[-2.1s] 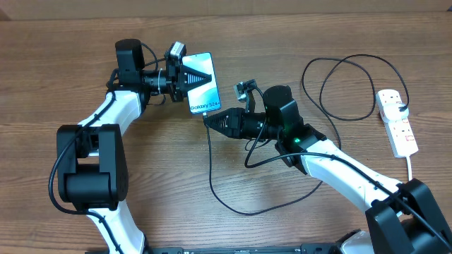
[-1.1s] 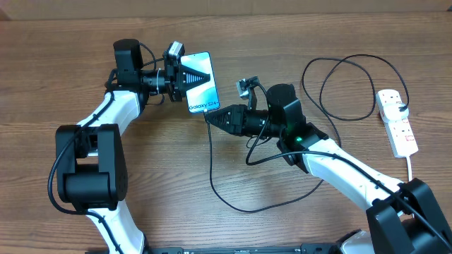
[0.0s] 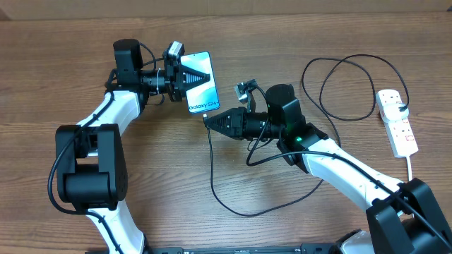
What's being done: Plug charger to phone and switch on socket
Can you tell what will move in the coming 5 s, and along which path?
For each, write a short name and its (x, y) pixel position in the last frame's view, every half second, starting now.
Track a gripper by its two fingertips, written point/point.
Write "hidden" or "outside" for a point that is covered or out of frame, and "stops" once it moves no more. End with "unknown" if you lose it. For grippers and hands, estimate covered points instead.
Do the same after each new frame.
Galaxy smartphone: (201, 83) (201, 83) (201, 83) (201, 83) (201, 83) (201, 83) (201, 84) (190, 83) (202, 86) (210, 88) (210, 87)
robot's left gripper: (209, 79)/(209, 79) (209, 79)/(209, 79) (209, 79)/(209, 79) (209, 79)/(209, 79) (210, 79)/(210, 79) (210, 79)/(210, 79) (210, 80)/(210, 80) (200, 80)/(200, 80) (216, 88)/(216, 88) (220, 84)/(220, 84) (220, 84)/(220, 84)
robot's right gripper: (208, 123)/(208, 123) (209, 122)/(209, 122) (209, 121)/(209, 121) (209, 120)/(209, 120) (208, 117)/(208, 117) (210, 121)/(210, 121) (208, 124)/(208, 124) (220, 139)/(220, 139) (220, 139)/(220, 139) (220, 145)/(220, 145) (228, 132)/(228, 132)

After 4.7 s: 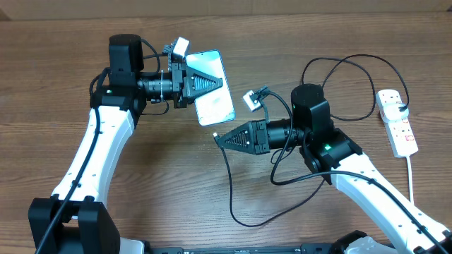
robot's right gripper: (221, 141)/(221, 141) (228, 134)/(228, 134) (228, 135)/(228, 135) (228, 133)/(228, 133) (227, 132)/(227, 132) (227, 131)/(227, 131) (227, 131)/(227, 131) (227, 131)/(227, 131) (232, 128)/(232, 128) stops

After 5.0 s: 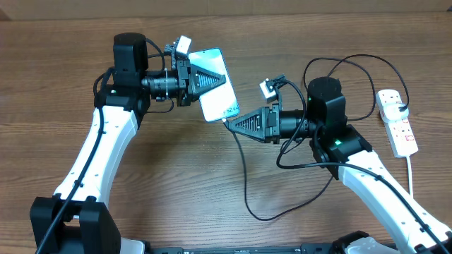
Galaxy smartphone: (214, 85) (212, 83) (210, 82) (207, 82) (202, 87) (191, 96) (181, 104) (171, 112) (167, 115) stops
robot's left gripper: (223, 81)/(224, 81) (221, 80)/(221, 80) (221, 78)/(221, 78) (216, 78)/(216, 77) (214, 80)/(214, 80) (193, 102)/(193, 102) (173, 111)/(173, 111) stops
robot's right gripper: (230, 126)/(230, 126) (223, 125)/(223, 125) (224, 122)/(224, 122) (232, 115)/(232, 115) (253, 138)/(255, 139) (247, 151)/(263, 155) (225, 163)/(242, 161) (218, 145)/(228, 142) (207, 144)/(214, 140) (208, 143)/(215, 139) (209, 148)/(217, 144)

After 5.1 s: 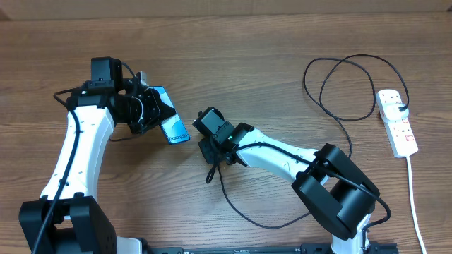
Galaxy smartphone: (169, 115) (169, 115) (169, 115) (169, 115) (169, 115) (169, 115) (176, 102) (179, 69) (179, 64) (180, 66) (181, 69)
black charger cable: (329, 123) (329, 123) (329, 123) (329, 123) (329, 123) (329, 123) (331, 122) (326, 121) (326, 119) (337, 120) (346, 122)
robot's left gripper: (172, 114)/(172, 114) (172, 114)/(172, 114) (172, 114)/(172, 114) (172, 114)/(172, 114) (172, 114)/(172, 114) (172, 114)/(172, 114) (184, 97)/(184, 97) (188, 63)/(188, 63) (188, 58)/(188, 58) (190, 63)/(190, 63) (190, 65)/(190, 65)
robot's right gripper: (209, 148)/(217, 144) (208, 149)/(215, 146) (210, 148)/(212, 147) (207, 147)/(211, 145) (207, 146)/(210, 144) (209, 144)/(209, 144) (212, 132)/(212, 132) (210, 129)/(210, 129) (213, 123)/(213, 123) (283, 130)/(283, 130) (301, 127)/(301, 127)

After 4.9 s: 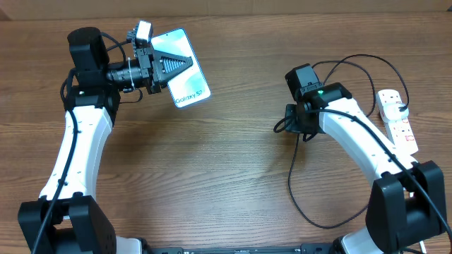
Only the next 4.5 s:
Galaxy smartphone: (181, 68) (182, 73) (182, 73) (182, 73) (181, 71) (180, 64) (181, 60) (193, 62) (197, 68) (203, 70)
black charger cable: (346, 121) (346, 122) (346, 122) (346, 122) (343, 121) (336, 121) (330, 119) stops
robot's left gripper: (190, 63)/(190, 63) (191, 68)/(191, 68) (191, 68)/(191, 68) (191, 68)/(191, 68) (191, 68)/(191, 68) (188, 58)/(188, 58) (191, 55)/(191, 55) (202, 57)/(202, 57) (207, 63)/(207, 63) (215, 66)/(215, 66)
robot's right gripper: (301, 126)/(301, 126) (300, 137)/(300, 137) (295, 139)/(300, 140) (295, 138)/(297, 138) (295, 145)/(295, 145) (242, 127)/(242, 127) (232, 120)/(232, 120) (225, 123)/(225, 123) stops

